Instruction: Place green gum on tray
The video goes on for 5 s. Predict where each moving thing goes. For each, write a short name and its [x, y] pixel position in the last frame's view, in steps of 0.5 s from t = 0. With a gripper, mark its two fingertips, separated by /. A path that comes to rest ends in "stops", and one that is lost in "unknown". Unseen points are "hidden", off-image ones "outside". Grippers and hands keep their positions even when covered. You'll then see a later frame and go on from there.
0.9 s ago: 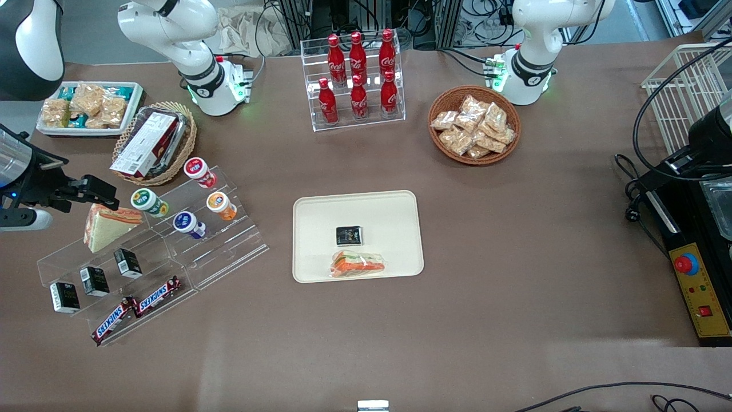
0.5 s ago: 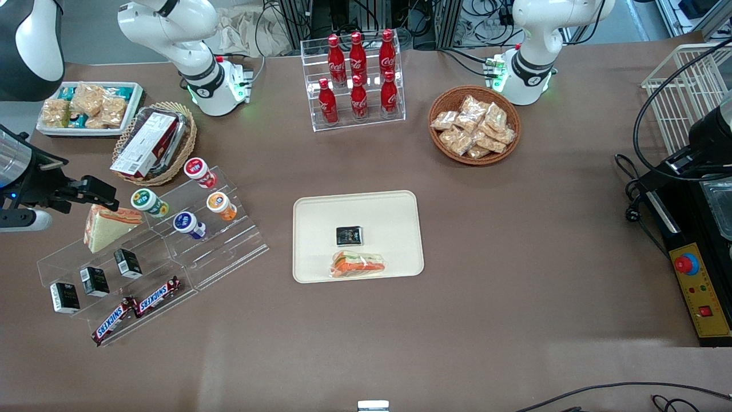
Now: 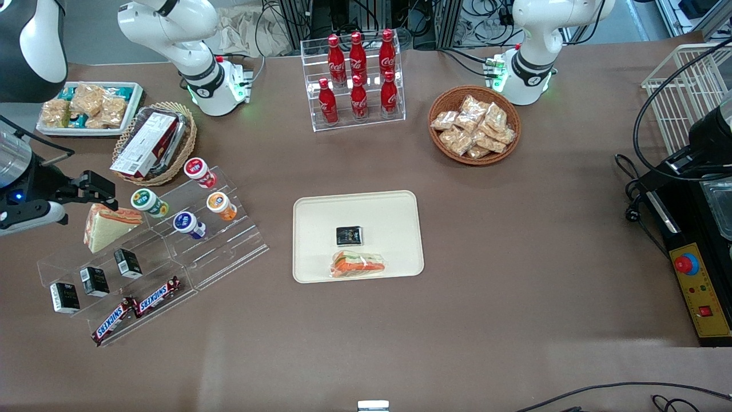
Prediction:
green gum bottle: [150, 203] [150, 203] [150, 203] [150, 203] [150, 203] [150, 203] [150, 203] [150, 202] [150, 202] [153, 202] [206, 204]
gripper: [70, 219]/[116, 207] [84, 208]/[126, 193] [96, 209]/[133, 192] [112, 207]/[145, 191] [124, 207]/[155, 191] [127, 210]/[158, 194] [130, 211]/[160, 195] [139, 209]/[158, 199] [137, 210]/[156, 200] [141, 203]/[161, 193] [214, 186]/[235, 180]

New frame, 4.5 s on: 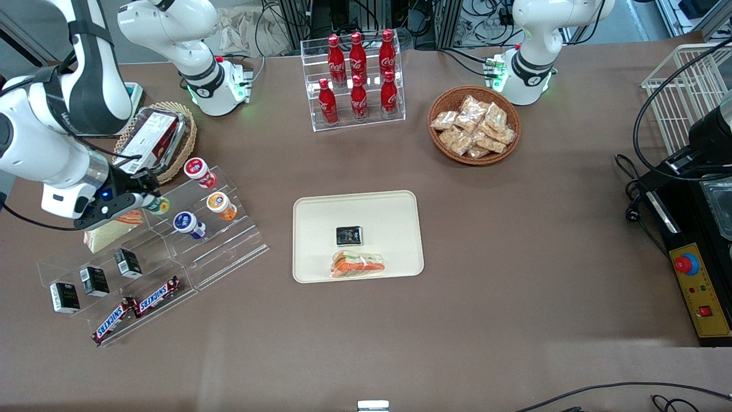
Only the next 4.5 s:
green gum bottle: [151, 201] [204, 204] [257, 207] [302, 209] stops
gripper: [139, 204]/[160, 194] [210, 186]/[231, 180] [283, 194]/[303, 191] [292, 208]/[310, 206] [296, 212]/[314, 210] [298, 213]/[316, 211] [291, 215]/[320, 211] [274, 209]/[306, 202] [203, 198]/[243, 190] [96, 196]/[137, 191]

